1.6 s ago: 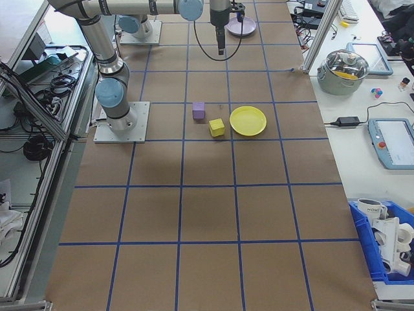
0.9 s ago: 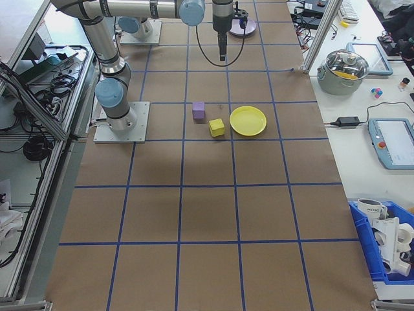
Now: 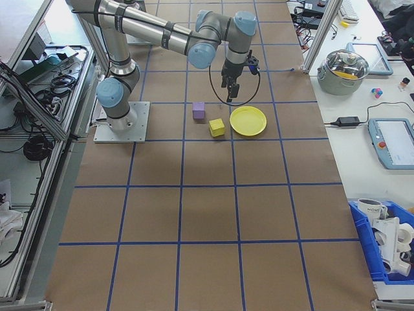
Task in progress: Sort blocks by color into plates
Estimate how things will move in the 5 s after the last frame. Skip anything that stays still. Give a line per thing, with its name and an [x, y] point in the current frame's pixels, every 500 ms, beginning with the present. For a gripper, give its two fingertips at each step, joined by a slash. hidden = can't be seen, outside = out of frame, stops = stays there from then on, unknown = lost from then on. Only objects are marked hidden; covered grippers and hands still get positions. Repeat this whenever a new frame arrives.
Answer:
yellow block: [217, 128] [217, 128] [217, 128] [218, 129] [218, 129] [228, 123] [238, 116] [248, 110] [247, 114] [246, 117] [246, 117]
robot's right gripper: [222, 99]/[227, 113] [216, 111]/[221, 125] [215, 116]/[219, 130] [215, 126]/[217, 131] [223, 130]/[223, 130] [229, 114]/[229, 114] [246, 105]/[246, 105] [252, 107]/[255, 112] [248, 105]/[255, 119] [245, 102]/[252, 115] [230, 93]/[232, 108]

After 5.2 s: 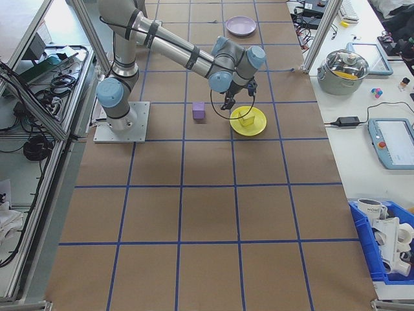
purple block: [199, 110] [199, 110] [199, 110] [199, 109] [206, 93] [213, 78] [215, 67] [215, 57] [216, 50] [216, 52] [217, 53]
robot's right gripper: [223, 94]/[224, 108] [208, 97]/[208, 111] [198, 104]/[197, 111] [196, 108]/[196, 108] [204, 102]/[204, 102] [211, 78]/[211, 78] [214, 50]/[214, 50] [215, 44]/[214, 47] [215, 39]/[210, 51] [219, 35]/[214, 47] [230, 45]/[227, 58]

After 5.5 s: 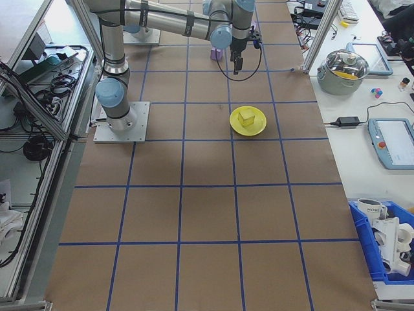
robot's left gripper: outside outside outside outside [226, 11]/[223, 18] [223, 31]/[219, 38] [221, 39]/[217, 47] [221, 42]/[216, 49] [220, 44]/[216, 51] [218, 47]/[214, 54] [216, 54]/[215, 55]
robot's right gripper: [233, 61]/[236, 73] [230, 62]/[234, 74] [232, 61]/[236, 73] [232, 61]/[236, 72] [231, 58]/[235, 69] [223, 46]/[226, 58] [220, 44]/[223, 56] stops

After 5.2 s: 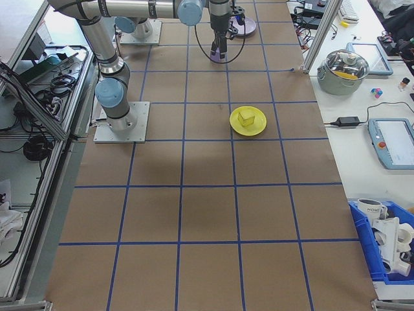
purple block: [216, 54] hidden hidden hidden [238, 13] [239, 16] [241, 19] [240, 21] stops
robot's left gripper: [216, 54]/[215, 55] [216, 45]/[216, 46] [230, 17]/[230, 18] [236, 5]/[236, 7] [240, 12]/[239, 13] [242, 16]/[242, 18] [243, 14]/[242, 20] [243, 13]/[242, 20] [243, 12]/[243, 19] [244, 12]/[244, 19] [239, 6]/[239, 15]

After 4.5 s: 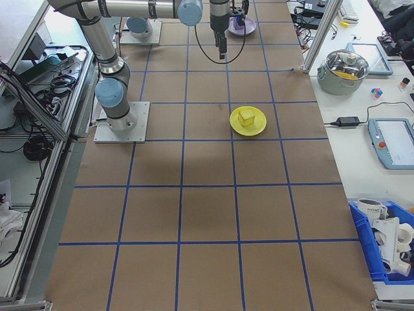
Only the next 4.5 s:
robot's left gripper: [244, 11]/[244, 19] [237, 5]/[238, 13] outside stops

